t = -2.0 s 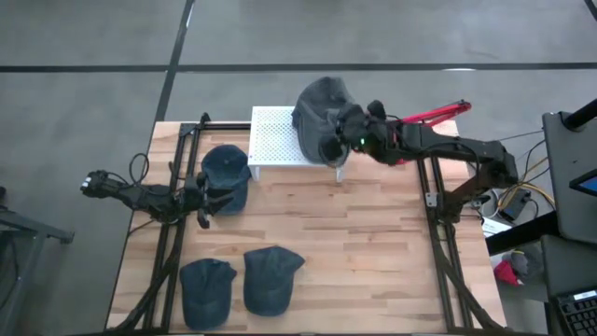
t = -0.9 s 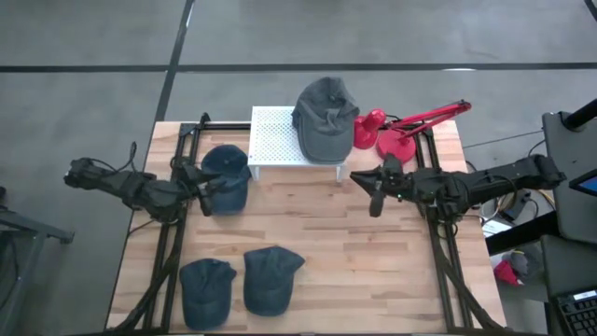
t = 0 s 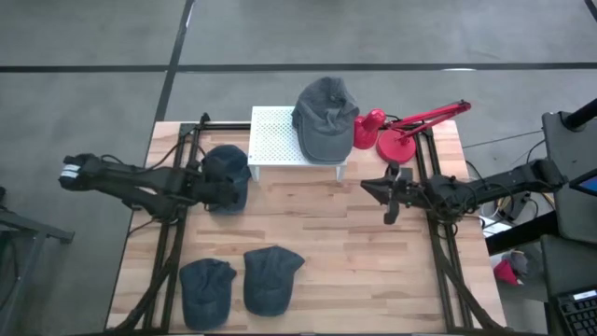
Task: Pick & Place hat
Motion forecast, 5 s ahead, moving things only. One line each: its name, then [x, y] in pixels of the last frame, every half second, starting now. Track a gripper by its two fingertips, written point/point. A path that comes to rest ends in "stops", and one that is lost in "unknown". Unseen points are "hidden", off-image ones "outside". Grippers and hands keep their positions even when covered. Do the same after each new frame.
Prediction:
robot's left gripper: [229, 172]/[236, 175] [231, 172]/[237, 174] [231, 174]/[240, 177] [229, 173]/[240, 176] [227, 168]/[240, 169] [228, 172]/[241, 173] [223, 169]/[236, 170] [220, 184]/[233, 185] [224, 191]/[235, 191] [223, 200]/[230, 200] [230, 199]/[230, 199]
robot's right gripper: [360, 184]/[361, 182] [365, 183]/[365, 181] [364, 190]/[364, 188] [362, 193]/[362, 192] [371, 185]/[371, 183] [377, 196]/[377, 194] stops

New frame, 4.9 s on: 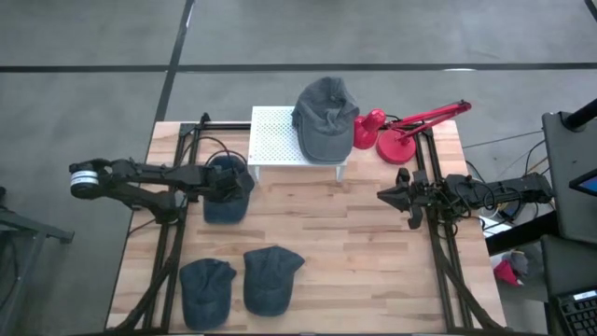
dark blue denim cap: [228, 189] [219, 174] [210, 159] [209, 141] [235, 115] [254, 112] [265, 122] [268, 126] stops
robot's left gripper: [229, 200]/[229, 200] [223, 192]/[223, 192] [205, 166]/[205, 166] [201, 132]/[201, 132] [230, 106]/[230, 106] [252, 108]/[252, 108] [264, 118]/[264, 118] [268, 123]/[269, 123] [272, 129]/[274, 129] [270, 129]/[275, 129] [265, 126]/[277, 126]

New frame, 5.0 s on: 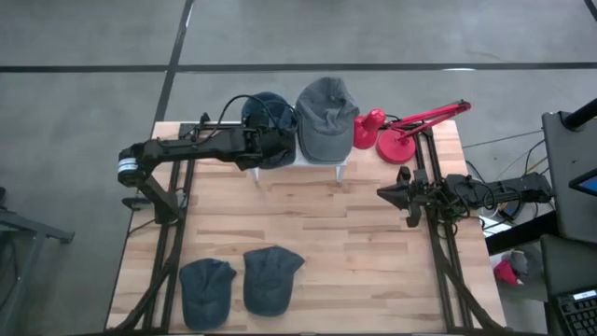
dark blue denim cap: [206, 293] [206, 293] [206, 293] [206, 293] [206, 293] [206, 293] [206, 293] [207, 293] [211, 294] [213, 290] [213, 282]
robot's left gripper: [265, 126]/[277, 126] [273, 123]/[285, 126] [258, 191]/[270, 195] [233, 233]/[247, 234] [210, 268]/[224, 269] [204, 277]/[217, 278] [201, 280]/[214, 281] [205, 284]/[218, 285] [214, 279]/[220, 279] [215, 274]/[216, 274] [212, 263]/[212, 263]

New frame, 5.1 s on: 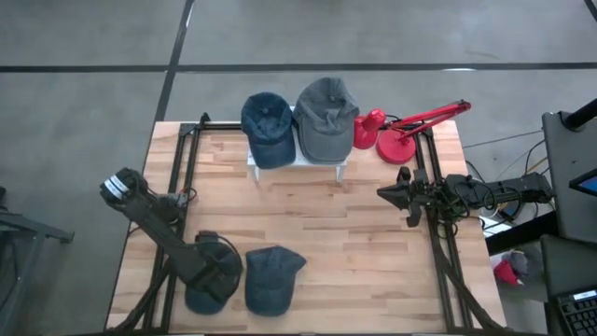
dark blue denim cap: [213, 280] [224, 267] [236, 250] [252, 223] [265, 193] [268, 152] [271, 111] [270, 116] [269, 121] [269, 126] [271, 127]
robot's left gripper: [213, 262]/[213, 262] [223, 251]/[223, 251] [233, 238]/[233, 238] [243, 216]/[243, 216] [243, 172]/[243, 172] [247, 115]/[247, 115] [254, 95]/[254, 95] [256, 100]/[256, 100] [257, 105]/[257, 105] [258, 108]/[258, 108] [261, 110]/[262, 109]

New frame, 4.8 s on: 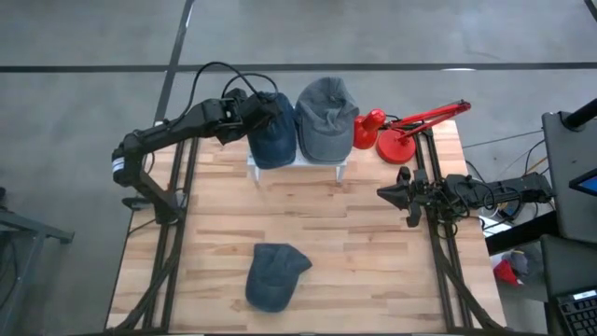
dark blue denim cap: [275, 276] [275, 276] [275, 276] [275, 276] [275, 276] [275, 276] [275, 276] [275, 276] [275, 275] [275, 269] [280, 262]
robot's left gripper: [261, 110]/[261, 110] [260, 111]/[263, 108] [258, 109]/[266, 105] [281, 159]/[290, 160] [290, 226]/[299, 227] [289, 256]/[299, 258] [283, 259]/[293, 260] [276, 267]/[286, 268] [275, 269]/[284, 270] [277, 268]/[281, 268] [285, 260]/[286, 260]

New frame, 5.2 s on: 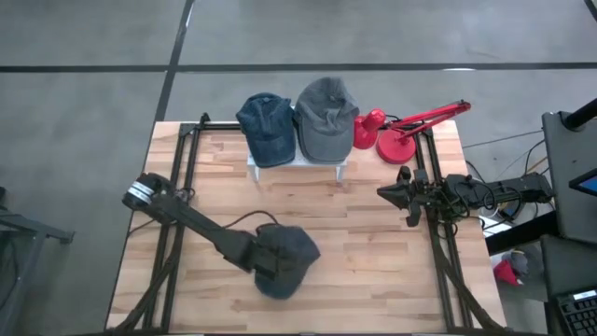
dark blue denim cap: [284, 260] [307, 242] [300, 193] [287, 162] [273, 131] [264, 107] [268, 114] [270, 118] stops
robot's left gripper: [289, 256]/[290, 256] [299, 233]/[300, 233] [284, 182]/[285, 182] [260, 124]/[261, 123] [248, 104]/[249, 104] [252, 96]/[254, 96] [262, 105]/[263, 104] [265, 110]/[267, 109] [267, 112]/[271, 110] [265, 113]/[274, 110] [263, 110]/[277, 105]

